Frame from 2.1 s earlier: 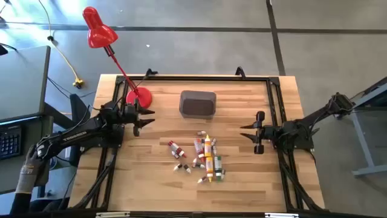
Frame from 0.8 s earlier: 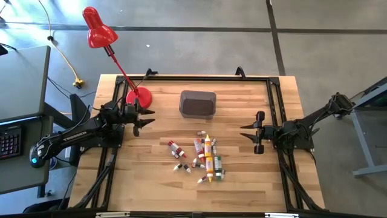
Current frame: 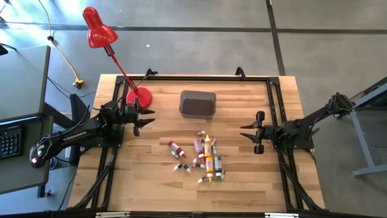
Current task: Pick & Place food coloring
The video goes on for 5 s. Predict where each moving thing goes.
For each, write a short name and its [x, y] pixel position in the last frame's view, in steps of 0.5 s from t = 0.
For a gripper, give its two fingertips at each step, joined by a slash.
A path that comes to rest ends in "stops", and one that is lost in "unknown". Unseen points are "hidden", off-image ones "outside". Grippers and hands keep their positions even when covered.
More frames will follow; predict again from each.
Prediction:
robot's left gripper: [155, 113]/[155, 120] [155, 113]/[155, 120] [155, 113]/[155, 120] [155, 113]/[155, 120] [155, 112]/[156, 119] [152, 102]/[152, 109] [167, 109]/[166, 117] [177, 140]/[174, 147] [180, 144]/[178, 150] [185, 151]/[182, 158] [183, 150]/[180, 157]

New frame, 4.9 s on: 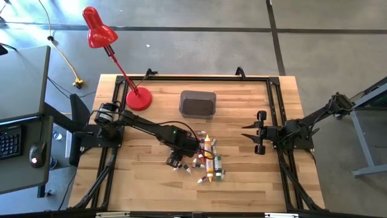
red food coloring bottle: hidden hidden hidden [167, 148] hidden hidden [200, 103] [199, 97] [200, 98] [202, 99] [205, 100]
robot's left gripper: [184, 150]/[181, 157] [182, 151]/[179, 157] [178, 149]/[175, 155] [176, 150]/[175, 153] [187, 144]/[185, 148] [190, 119]/[189, 124] [211, 95]/[212, 99] [208, 95]/[210, 99] [208, 94]/[211, 96] [203, 95]/[206, 97] [212, 97]/[215, 99]

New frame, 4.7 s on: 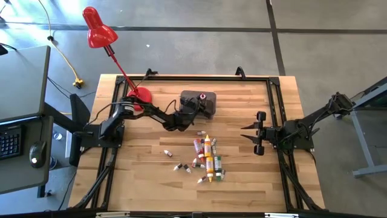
red food coloring bottle: [202, 99] [207, 100] [210, 101] stops
robot's left gripper: [204, 95]/[207, 97] [212, 96]/[215, 98] [211, 96]/[216, 99] [212, 94]/[217, 98] [208, 90]/[214, 93] [212, 96]/[215, 101] [184, 95]/[189, 101] [187, 147]/[186, 154] [184, 158]/[180, 164] [197, 155]/[193, 160] [204, 152]/[199, 156]

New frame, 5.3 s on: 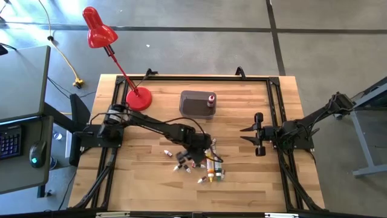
robot's left gripper: [204, 155]/[198, 158] [204, 152]/[198, 155] [204, 152]/[199, 155] [207, 152]/[202, 156] [206, 154]/[201, 158] [205, 152]/[200, 156] [204, 151]/[199, 155] [203, 149]/[198, 153] [200, 149]/[195, 152] [201, 147]/[195, 150] [200, 145]/[195, 147]

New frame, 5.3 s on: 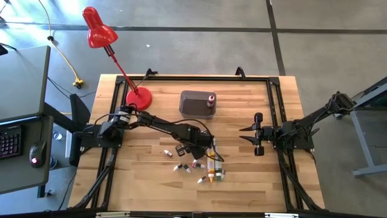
small dark bottle with white cap: [215, 142] hidden [218, 132] [217, 129] [216, 126] stops
small green bottle with white cap: [216, 150] [217, 151] [220, 154] stops
robot's left gripper: [199, 143]/[194, 146] [199, 143]/[196, 145] [197, 121]/[196, 125] [183, 98]/[184, 103] [214, 95]/[215, 100] [211, 97]/[213, 101] [214, 99]/[216, 102] [213, 99]/[215, 102] [212, 100]/[216, 104] [213, 100]/[216, 104] [216, 101]/[220, 106]

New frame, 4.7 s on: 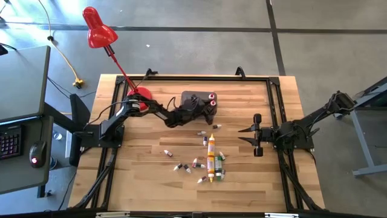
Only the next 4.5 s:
robot's left gripper: [214, 101]/[218, 105] [217, 101]/[221, 106] [218, 101]/[222, 106] [218, 100]/[222, 106] [217, 100]/[222, 107] [220, 93]/[226, 102] [188, 87]/[195, 98] [198, 137]/[195, 150] [208, 161]/[201, 170] [210, 173]/[201, 180]

